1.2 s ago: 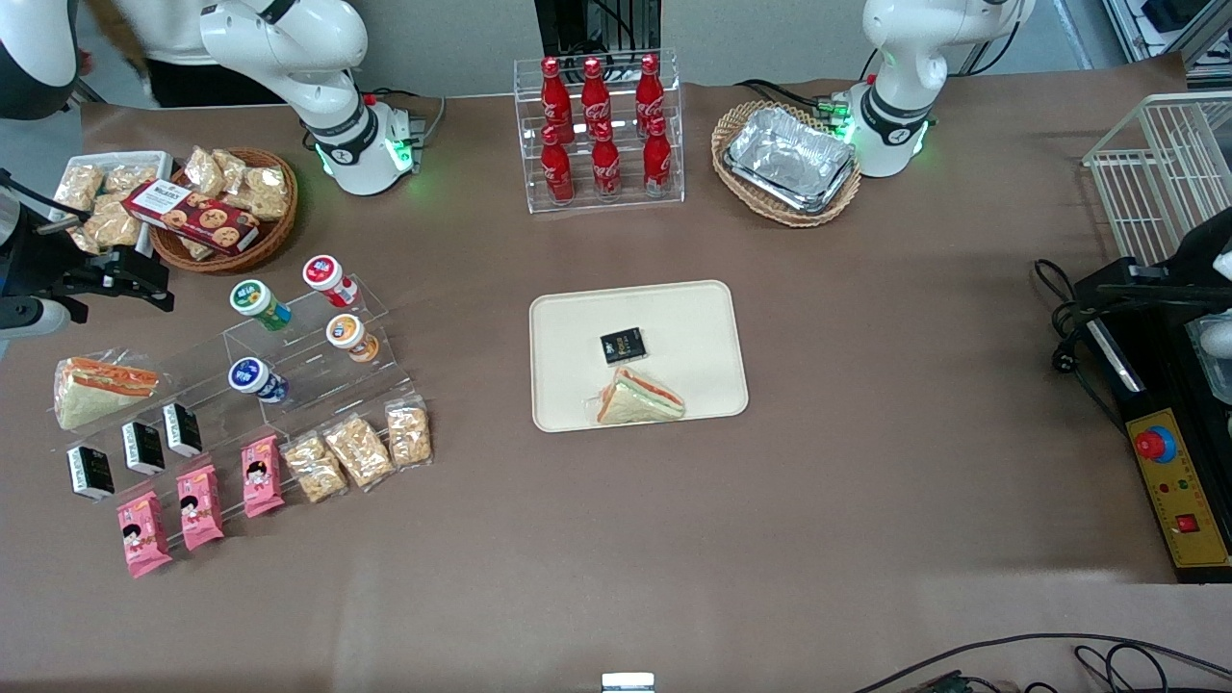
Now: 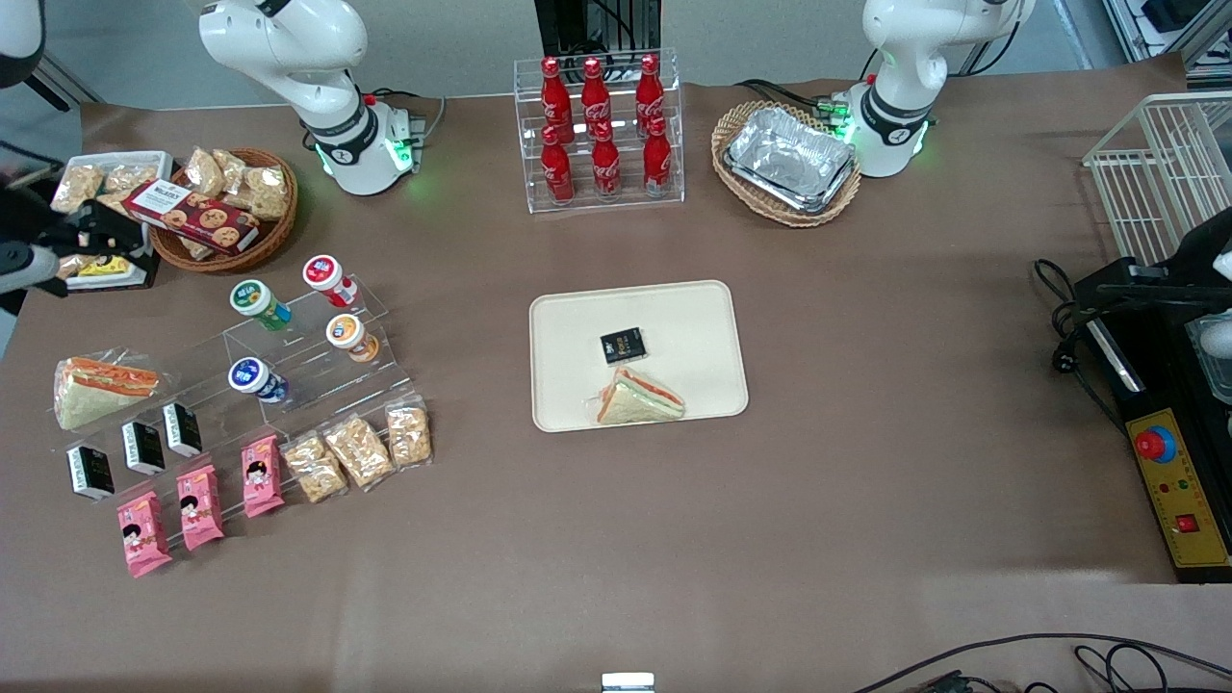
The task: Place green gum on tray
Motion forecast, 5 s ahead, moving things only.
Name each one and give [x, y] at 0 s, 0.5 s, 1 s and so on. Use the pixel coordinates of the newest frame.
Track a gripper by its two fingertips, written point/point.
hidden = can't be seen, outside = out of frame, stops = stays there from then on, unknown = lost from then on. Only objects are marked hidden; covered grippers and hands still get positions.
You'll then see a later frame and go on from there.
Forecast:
green gum bottle: [260, 304] [260, 304] [260, 304] [260, 304] [260, 304] [260, 304] [260, 304] [242, 295] [205, 263] [273, 237] [405, 222]
gripper: [73, 289]/[149, 265] [134, 278]/[201, 256] [176, 295]/[236, 276] [212, 305]/[267, 287] [224, 305]/[277, 289] [232, 304]/[277, 291] [241, 304]/[274, 295] [230, 296]/[264, 286] [181, 264]/[220, 252] [213, 228]/[255, 220] [386, 207]/[426, 209]

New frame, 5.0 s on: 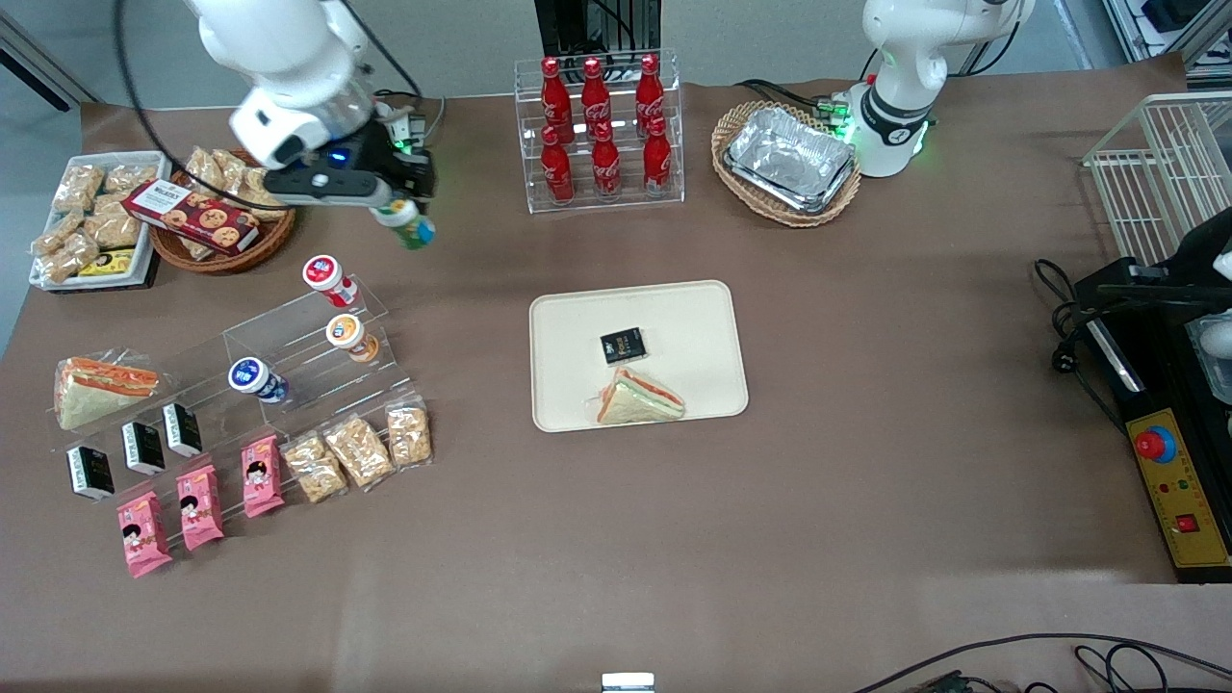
green gum bottle: [404, 221] [499, 273] [534, 307] [557, 312] [565, 310] [555, 310] stops
gripper: [384, 207]/[424, 208] [484, 258]/[517, 265] [520, 293]/[549, 304] [544, 299]/[571, 311] [553, 297]/[579, 307] [546, 293]/[586, 310] [542, 296]/[585, 313] [534, 298]/[578, 312] [513, 291]/[562, 304] [467, 252]/[531, 260] [317, 293]/[392, 289]

